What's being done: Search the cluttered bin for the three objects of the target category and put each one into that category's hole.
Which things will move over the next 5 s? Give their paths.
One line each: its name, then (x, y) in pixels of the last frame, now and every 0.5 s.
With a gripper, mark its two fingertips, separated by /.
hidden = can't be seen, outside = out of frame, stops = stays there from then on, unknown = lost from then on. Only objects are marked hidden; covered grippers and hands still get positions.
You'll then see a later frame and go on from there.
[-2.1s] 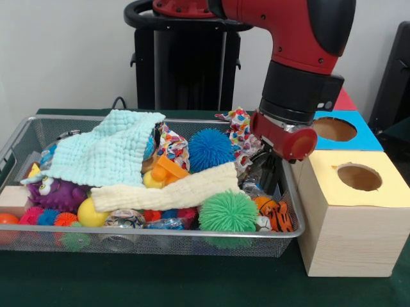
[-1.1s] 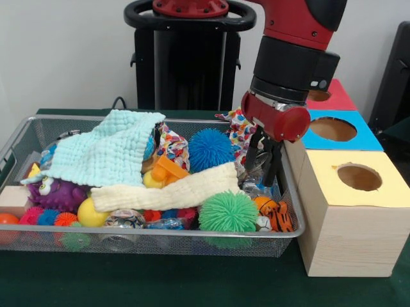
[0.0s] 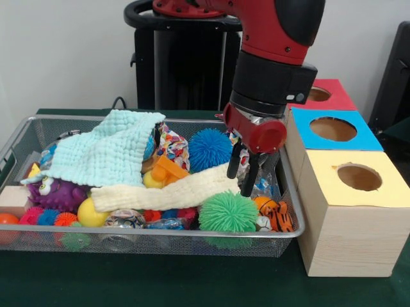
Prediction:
orange striped tiger plush: (274, 219) (274, 219) (274, 219) (274, 219) (274, 222) (273, 225) (270, 231) (268, 238) (270, 234) (276, 221) (277, 209)
gripper: (239, 188)/(227, 174) (244, 196)/(232, 182) (256, 201)/(243, 187) (267, 206)/(253, 192) (276, 227)/(262, 214) (273, 231)/(260, 218) (271, 231)/(263, 223) (262, 234)/(262, 234) (263, 232)/(263, 232) (270, 217)/(270, 217) (271, 204)/(271, 204)

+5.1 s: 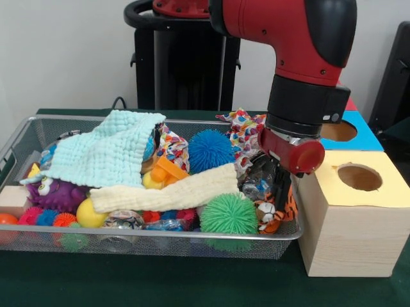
orange striped tiger plush: (277, 207) (268, 198) (268, 164) (262, 127) (250, 86) (245, 59) (254, 58) (268, 65) (293, 56) (294, 64) (298, 79)
gripper: (271, 203)/(271, 203) (261, 195)/(261, 195) (263, 162)/(263, 162) (258, 124)/(258, 124) (243, 81)/(243, 81) (242, 52)/(242, 52) (245, 53)/(245, 53) (264, 60)/(264, 60) (289, 50)/(289, 50) (288, 61)/(288, 61) (293, 73)/(293, 73)

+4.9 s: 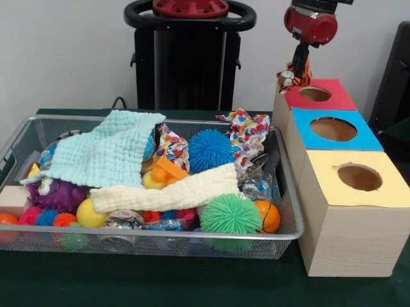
orange striped tiger plush: (295, 77) (312, 87) (315, 92) (316, 97) (317, 100) (317, 100) (317, 98) (320, 96) (331, 91) (332, 87) (320, 83)
gripper: (291, 73)/(291, 73) (307, 82)/(307, 82) (311, 89)/(311, 89) (312, 92)/(312, 92) (315, 101)/(315, 101) (314, 99)/(314, 99) (314, 96)/(314, 96) (318, 93)/(318, 93) (326, 89)/(326, 89) (330, 84)/(330, 84) (311, 80)/(311, 80)

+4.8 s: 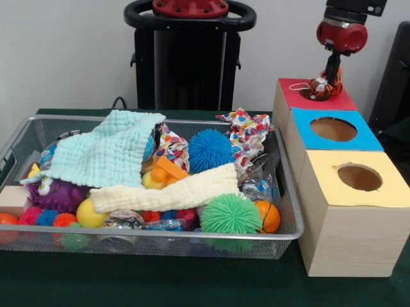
orange striped tiger plush: (326, 84) (312, 81) (314, 86) (315, 91) (312, 101) hidden hidden hidden hidden hidden hidden
gripper: (320, 81)/(320, 81) (307, 77)/(307, 77) (309, 83)/(309, 83) (309, 91)/(309, 91) (306, 98)/(306, 98) (297, 112)/(297, 112) (303, 119)/(296, 114) (303, 119)/(297, 114) (306, 112)/(306, 112) (306, 110)/(306, 110) (310, 106)/(305, 102)

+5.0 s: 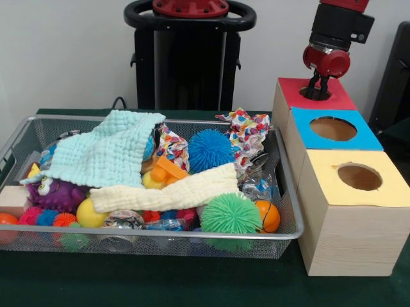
gripper: (310, 106)/(305, 102) (311, 106)/(304, 101) (304, 102)/(304, 102) (301, 92)/(301, 92) (317, 62)/(317, 62) (317, 41)/(317, 41) (291, 28)/(291, 28) (235, 16)/(235, 16) (186, 33)/(186, 33) (135, 67)/(135, 67) (112, 89)/(112, 89)

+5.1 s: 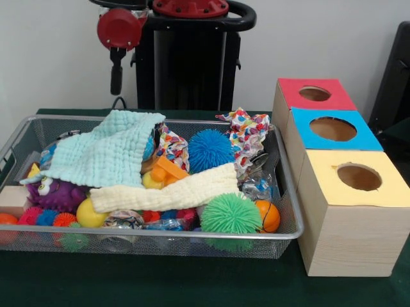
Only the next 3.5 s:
gripper: (112, 89)/(112, 89) (113, 103)/(108, 93) (125, 120)/(119, 109) (134, 143)/(127, 131) (142, 166)/(133, 155) (144, 166)/(134, 156) (96, 139)/(91, 131) (71, 108)/(66, 103)

